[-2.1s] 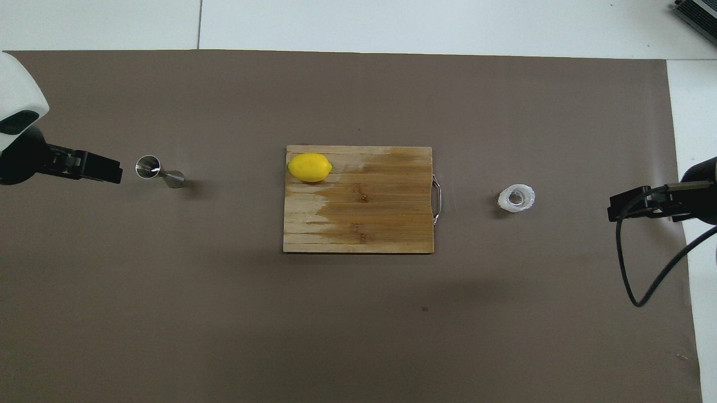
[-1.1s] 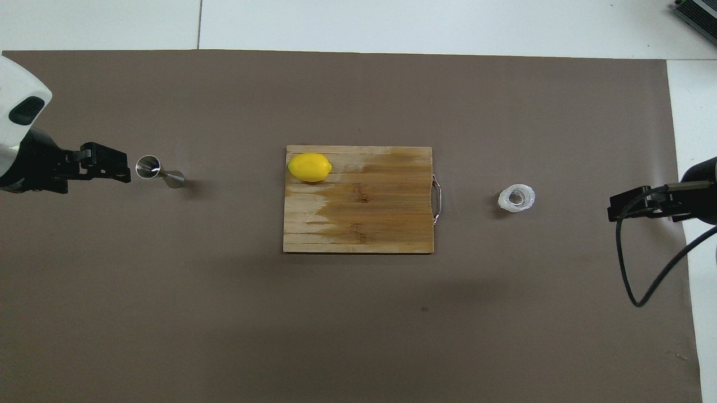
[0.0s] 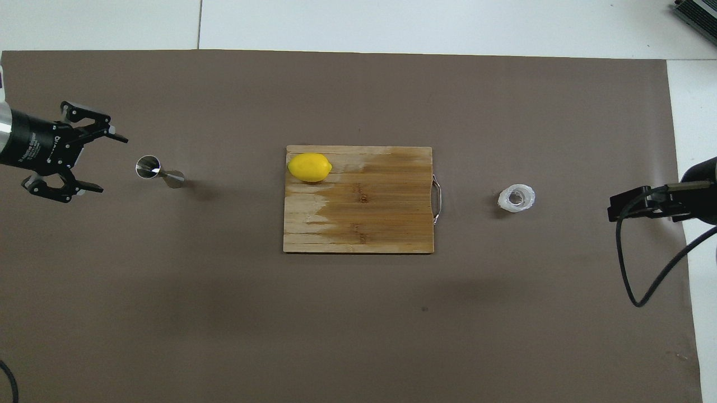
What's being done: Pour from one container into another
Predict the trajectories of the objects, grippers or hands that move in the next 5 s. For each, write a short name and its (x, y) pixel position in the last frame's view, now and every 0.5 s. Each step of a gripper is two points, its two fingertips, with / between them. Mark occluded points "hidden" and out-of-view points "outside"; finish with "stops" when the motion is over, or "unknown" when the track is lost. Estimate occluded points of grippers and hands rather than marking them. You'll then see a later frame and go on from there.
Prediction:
metal jigger: (159, 172) (159, 172) (159, 172) (159, 172) (159, 172) (158, 169) (168, 168) (264, 174) (296, 173) (339, 167) (359, 172)
robot's left gripper: (117, 133)/(101, 180) (103, 127)/(104, 169) (127, 149)/(133, 185) (149, 154)/(156, 190) (158, 156)/(165, 188) (159, 166)/(162, 175) (175, 163)/(178, 173) (260, 168)/(262, 178) (309, 166)/(314, 175) (343, 164)/(348, 172) (358, 178)/(363, 184)

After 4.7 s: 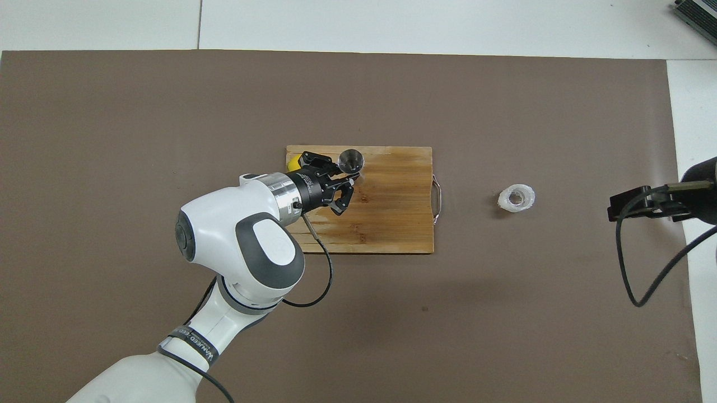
metal jigger: (352, 166) (364, 178) (375, 187) stops
robot's left gripper: (348, 166)/(353, 173) (364, 183)/(370, 189) (353, 174)/(375, 199) (349, 162)/(369, 200) (350, 163)/(359, 205) (348, 152)/(342, 193) (313, 162)/(280, 191) (224, 179)/(176, 188) (122, 181)/(67, 187) (88, 174)/(25, 180) (91, 179)/(29, 184)
robot's right gripper: (674, 214)/(614, 214) (674, 214)/(614, 214) (674, 214)/(614, 214) (674, 214)/(614, 214) (674, 216)/(614, 216) (672, 216)/(614, 222) (670, 201)/(633, 232) (607, 190)/(602, 235) (552, 171)/(551, 212) (514, 176)/(514, 213) (500, 182)/(500, 205)

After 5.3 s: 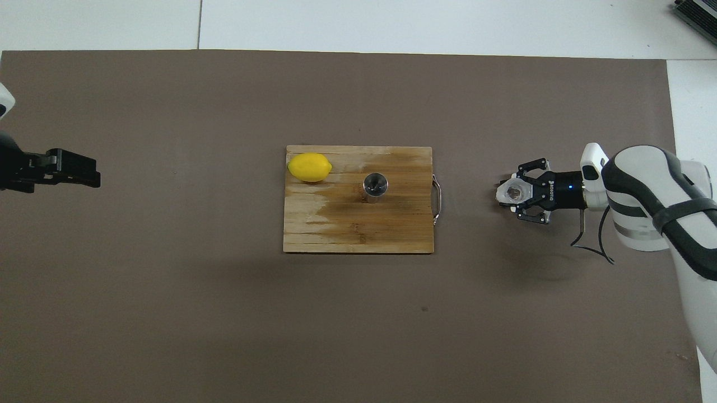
small clear cup: (514, 193) (485, 183) (438, 181) (415, 186) (403, 188) (402, 189) hidden hidden hidden hidden hidden
robot's right gripper: (497, 183)/(497, 202) (444, 174)/(439, 193) (416, 186)/(409, 206) (414, 184)/(404, 204) (410, 186)/(400, 206) (417, 177)/(407, 199) (414, 168)/(407, 191) (411, 164)/(406, 188) (412, 164)/(406, 188) (410, 164)/(405, 187) (403, 160)/(398, 184)

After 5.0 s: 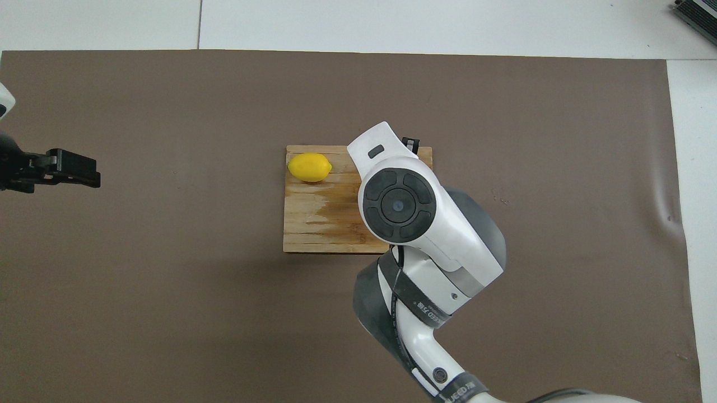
small clear cup: hidden hidden (395, 167) (431, 158) (465, 166) (511, 194) stops
robot's left gripper: (91, 179)/(29, 185) (91, 179)/(29, 185) (91, 179)/(29, 185) (91, 179)/(29, 185) (92, 184)/(30, 190) (120, 190)/(58, 191) (114, 178)/(51, 178) stops
robot's right gripper: (403, 160)/(398, 184) (393, 169)/(387, 192) (402, 160)/(396, 184) (443, 153)/(439, 175) (496, 170)/(493, 190) (497, 184)/(495, 203) (506, 169)/(502, 206) (529, 178)/(522, 218) (549, 194)/(528, 224) (603, 207)/(562, 220) (671, 214)/(615, 218)

